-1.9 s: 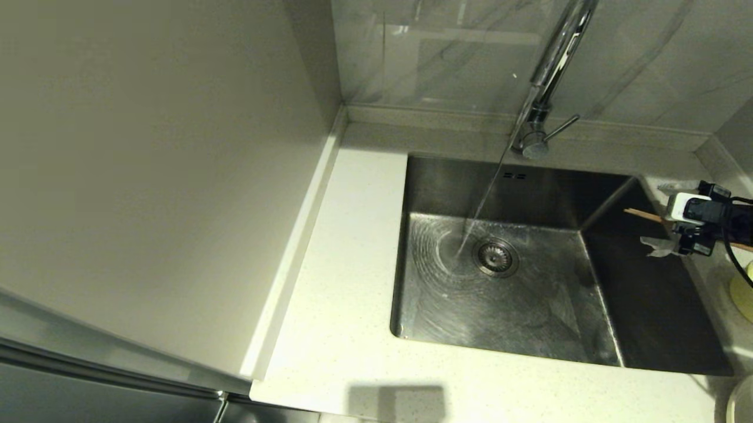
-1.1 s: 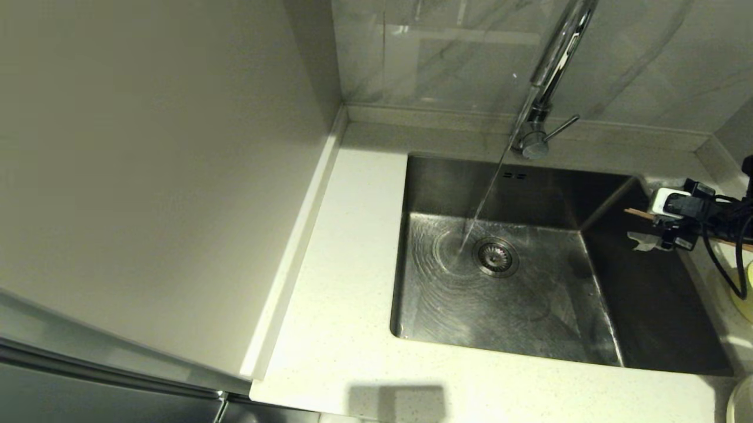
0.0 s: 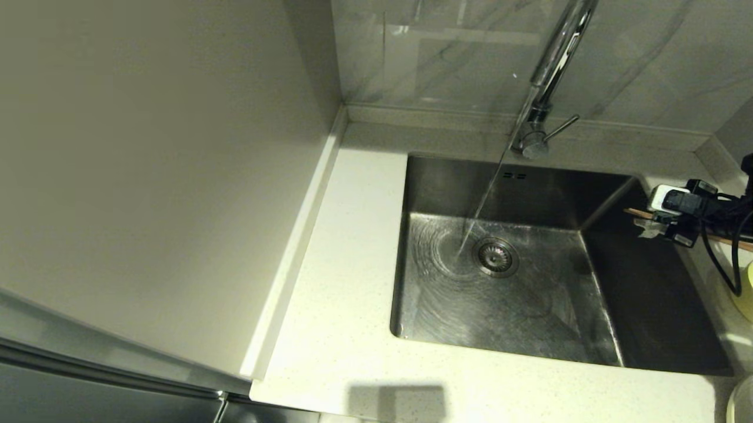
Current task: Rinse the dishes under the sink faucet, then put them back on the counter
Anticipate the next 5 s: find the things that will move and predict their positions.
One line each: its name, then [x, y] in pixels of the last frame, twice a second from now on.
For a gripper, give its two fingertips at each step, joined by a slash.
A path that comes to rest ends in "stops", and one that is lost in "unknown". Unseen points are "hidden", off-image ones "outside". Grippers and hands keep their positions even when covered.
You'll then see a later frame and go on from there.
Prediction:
wooden chopstick: [693, 231] [692, 221] [689, 210] [671, 195] [672, 184] [653, 174] [640, 168] [617, 161] [593, 155] [572, 143] [550, 129]
wooden chopstick: [698, 229] [697, 218] [694, 207] [679, 192] [683, 179] [668, 168] [659, 164] [631, 158] [603, 152] [579, 140] [557, 127]
robot's right gripper: [637, 225]/[647, 201] [644, 211]/[645, 209] [641, 191]/[643, 189] [633, 166]/[636, 163] [644, 148]/[647, 146] [644, 123]/[647, 123] [630, 109]/[631, 112] [622, 110]/[623, 112] [623, 129]/[625, 132] [611, 113]/[613, 116] [592, 81]/[594, 83]

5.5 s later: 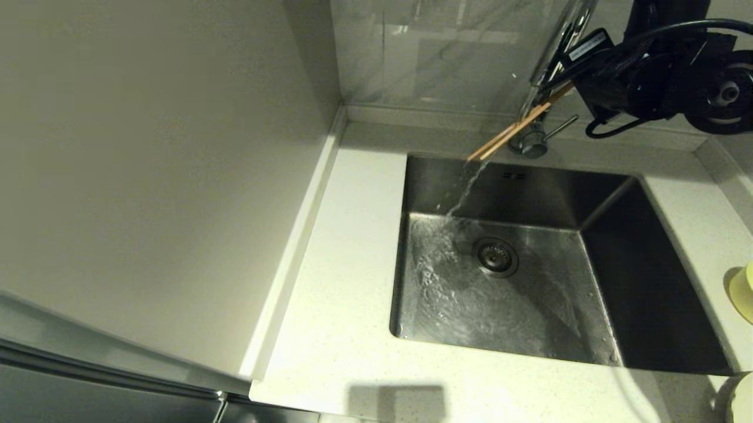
wooden chopstick: [531, 116] [574, 138] [616, 160] [665, 164] [691, 165] [704, 168] [735, 189] [748, 192] hidden hidden hidden
wooden chopstick: [537, 114] [580, 136] [624, 157] [676, 162] [702, 160] [716, 163] [744, 182] [749, 184] hidden hidden hidden
robot's right gripper: [575, 78]/[576, 81] [588, 92]/[591, 95] [646, 115]/[649, 117] [695, 89]/[698, 90] [692, 100]/[695, 100] [687, 123]/[691, 122] [708, 155]/[712, 153] outside outside outside outside

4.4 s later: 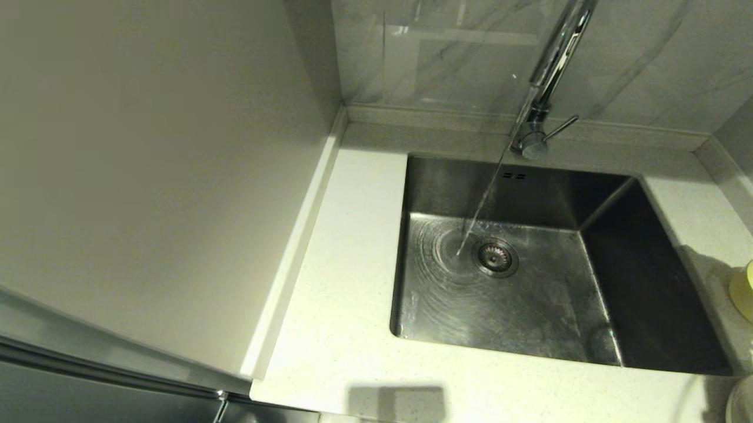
wooden chopstick: hidden hidden hidden [751, 208] [750, 214] [748, 219] [748, 223] [747, 233] stops
robot's right gripper: outside outside outside outside [750, 226]/outside [745, 225]/[749, 223] [744, 225]/[748, 224] [726, 233]/outside [719, 234]/outside [716, 228]/outside [683, 210]/[750, 189]

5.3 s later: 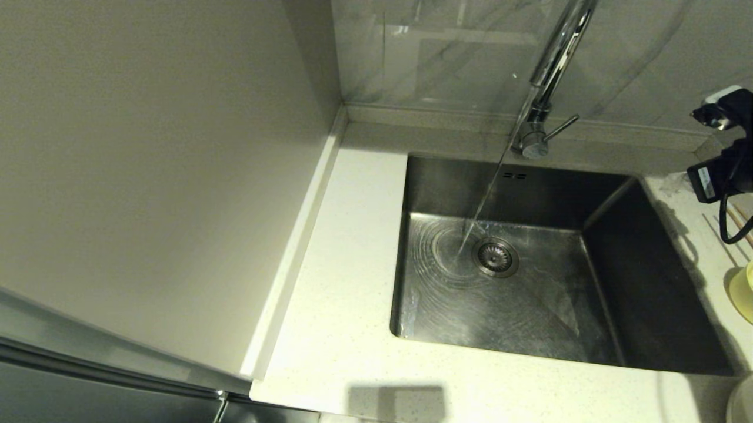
robot's right gripper: [674, 184]/[723, 166] [656, 172]/[657, 172] [607, 151]/[608, 151] [578, 136]/[579, 135] [566, 125]/[567, 124] [561, 125]/[562, 125] [598, 134]/[599, 134] [710, 176]/[712, 176] outside outside outside

